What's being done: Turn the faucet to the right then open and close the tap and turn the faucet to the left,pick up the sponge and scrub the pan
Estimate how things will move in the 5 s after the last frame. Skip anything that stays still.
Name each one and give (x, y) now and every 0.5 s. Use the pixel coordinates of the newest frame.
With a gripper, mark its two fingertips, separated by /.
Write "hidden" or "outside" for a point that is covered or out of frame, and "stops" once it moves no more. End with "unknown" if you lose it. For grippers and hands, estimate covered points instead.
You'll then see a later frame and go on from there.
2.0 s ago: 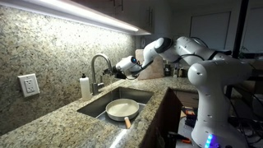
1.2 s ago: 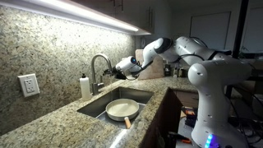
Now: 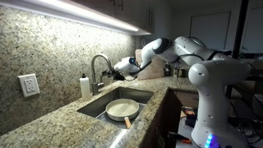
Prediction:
gripper: (108, 77)/(102, 76) (108, 77)/(101, 76) (107, 77)/(101, 76) (108, 77)/(101, 76) (112, 74)/(105, 73) (115, 79)/(108, 79) (117, 90)/(110, 92) (122, 92)/(113, 95) (133, 86)/(124, 89) (131, 67)/(122, 69) (122, 60)/(113, 61)

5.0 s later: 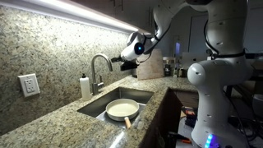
steel gooseneck faucet: (99, 71) (98, 71) (96, 72) (95, 72) (93, 72) (90, 72) stops
gripper: (122, 60)/(113, 61) (114, 62)/(105, 62) (109, 57)/(99, 57) (108, 60)/(98, 60) (102, 59)/(93, 61) (96, 57)/(86, 59) (102, 62)/(93, 63) (109, 73)/(100, 75) (112, 85)/(103, 87) (112, 87)/(104, 90) (112, 87)/(104, 90)

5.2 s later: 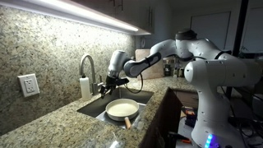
gripper: (110, 95)/(102, 98) (102, 110)/(94, 115) (103, 113)/(97, 117) (109, 117)/(103, 122) (110, 118)/(107, 125) (106, 118)/(105, 127) (103, 122)/(102, 131) (102, 123)/(102, 132) (101, 125)/(102, 134) (102, 126)/(102, 135) (101, 127)/(101, 132)

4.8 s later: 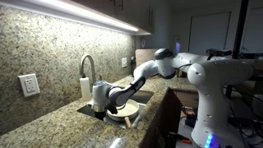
green and yellow sponge: hidden hidden hidden hidden (102, 114) (107, 106) (115, 101) (119, 102) (121, 108) (121, 111) (121, 115)
gripper: (101, 127)/(101, 133) (100, 128)/(101, 130) (101, 128)/(101, 129) (102, 123)/(102, 125) (103, 115)/(103, 117) (108, 106)/(108, 108) (116, 102)/(116, 103) (121, 102)/(121, 103) (123, 103)/(121, 107) (123, 101)/(120, 108) (120, 109)/(117, 114)

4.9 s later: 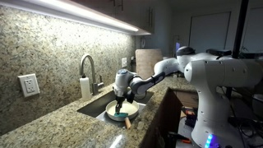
green and yellow sponge: (121, 115) (121, 115) (121, 115) (120, 115) (118, 114) (116, 113) (116, 111) (117, 109) (119, 107) (121, 106) (125, 105)
cream pan with wooden handle: (122, 110) (122, 111) (122, 111) (122, 111) (122, 111) (122, 111) (123, 110) (125, 109) (126, 108) stops
gripper: (121, 107)/(118, 113) (119, 114)/(118, 117) (120, 116)/(120, 116) (118, 116)/(118, 116) (117, 116)/(117, 116) (114, 114)/(114, 114) (114, 111)/(114, 111) (116, 108)/(116, 108) (117, 107)/(117, 107) (120, 106)/(120, 106) (124, 105)/(124, 105)

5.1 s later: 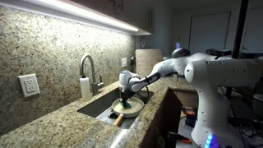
green and yellow sponge: (125, 105) (130, 106) (134, 107) (134, 108) (128, 111) (125, 112) (127, 110) (129, 107) (132, 106) (135, 105) (136, 106)
gripper: (124, 105)/(124, 105) (129, 106)/(129, 106) (134, 107)/(134, 107) (133, 107)/(133, 107) (125, 112)/(125, 112) (124, 112)/(124, 112) (125, 110)/(125, 110) (128, 107)/(128, 107) (131, 105)/(131, 105) (134, 105)/(134, 105) (135, 106)/(135, 106)

